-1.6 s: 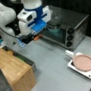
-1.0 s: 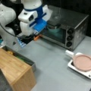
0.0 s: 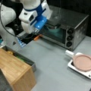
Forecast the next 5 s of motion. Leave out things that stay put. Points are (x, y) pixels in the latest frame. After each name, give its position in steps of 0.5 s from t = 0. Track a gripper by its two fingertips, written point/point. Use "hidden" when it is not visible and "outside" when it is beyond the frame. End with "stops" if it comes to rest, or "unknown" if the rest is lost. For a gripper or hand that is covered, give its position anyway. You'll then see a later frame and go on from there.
glass oven door: (51, 32) (51, 32) (51, 32) (51, 32) (51, 32) (51, 32) (51, 32) (51, 32) (49, 33) (47, 35) (44, 39)
gripper: (36, 33)/(44, 24) (39, 27)/(46, 18) (42, 21)/(49, 14) (44, 19)/(51, 11) (48, 17)/(54, 8) (48, 20)/(54, 12) (49, 21)/(55, 13) (49, 23)/(54, 15) (47, 27)/(51, 18) (44, 31)/(48, 21) (40, 39)/(43, 29)

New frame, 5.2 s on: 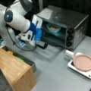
glass oven door: (43, 40) (43, 41) (42, 43) (42, 44) (42, 45) stops
gripper: (40, 40)/(43, 30) (38, 42)/(41, 32) (35, 43)/(38, 33) (34, 41)/(38, 31) (37, 40)/(40, 30) (40, 39)/(41, 29) (40, 39)/(40, 29) (42, 39)/(40, 30) (43, 38)/(40, 30) (45, 37)/(41, 28) (46, 37)/(43, 28)

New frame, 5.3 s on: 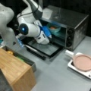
metal oven tray: (55, 32) (56, 31) (56, 31) (56, 31) (55, 32) (55, 32) (54, 33) (52, 34) (51, 35) (50, 36) (50, 36)
teal bowl: (54, 28) (54, 27) (54, 27) (54, 27) (54, 28) (53, 28) (52, 29) (50, 30) (49, 31) (49, 32) (49, 32)
orange toy carrot: (53, 28) (53, 28) (54, 27) (53, 28) (53, 28) (52, 29) (51, 31) (49, 32) (49, 33) (48, 34) (47, 34)
gripper: (48, 37)/(44, 28) (50, 36)/(46, 28) (50, 37)/(46, 29) (50, 38)/(46, 29) (49, 35)/(47, 32) (48, 34)/(48, 33) (47, 35)/(46, 34) (44, 38)/(44, 36) (43, 38)/(43, 37) (43, 39)/(42, 37) (43, 43)/(39, 35)

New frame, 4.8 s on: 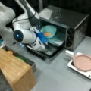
gripper: (43, 42)/(40, 36) (43, 44)/(39, 35) (42, 42)/(38, 33) (42, 40)/(38, 31) (42, 38)/(41, 28) (43, 36)/(44, 26) (43, 37)/(45, 27) (43, 39)/(45, 30) (43, 42)/(45, 33) (43, 43)/(46, 34) (43, 43)/(46, 35)

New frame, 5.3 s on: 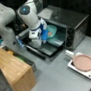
teal bowl: (49, 31) (47, 33) (47, 33) (46, 33) (47, 33) (46, 35) (48, 38) (51, 44) (54, 51) (58, 58) (66, 70)
orange toy carrot: (48, 34) (47, 34) (47, 34) (47, 34) (47, 34) (46, 35) (47, 39) (50, 45) (53, 52) (57, 59) hidden
gripper: (43, 43)/(46, 35) (44, 41)/(45, 37) (44, 39)/(45, 39) (44, 39)/(45, 39) (45, 38)/(45, 37) (43, 39)/(43, 39) (44, 43)/(44, 42) (46, 50)/(46, 50) (49, 56)/(49, 56) (52, 65)/(53, 65) (60, 79)/(61, 79)

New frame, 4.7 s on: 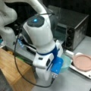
teal bowl: (61, 64) (69, 74) (70, 79) (69, 82) (68, 85) (67, 87) stops
orange toy carrot: (58, 64) hidden hidden hidden hidden (66, 86) (65, 87) hidden hidden hidden hidden
gripper: (55, 71)/(55, 71) (63, 83)/(63, 83) (63, 89)/(63, 89) outside outside outside outside/(65, 89) outside/(67, 88) outside/(68, 84) (63, 83)/(72, 71) (63, 69)/(72, 59)

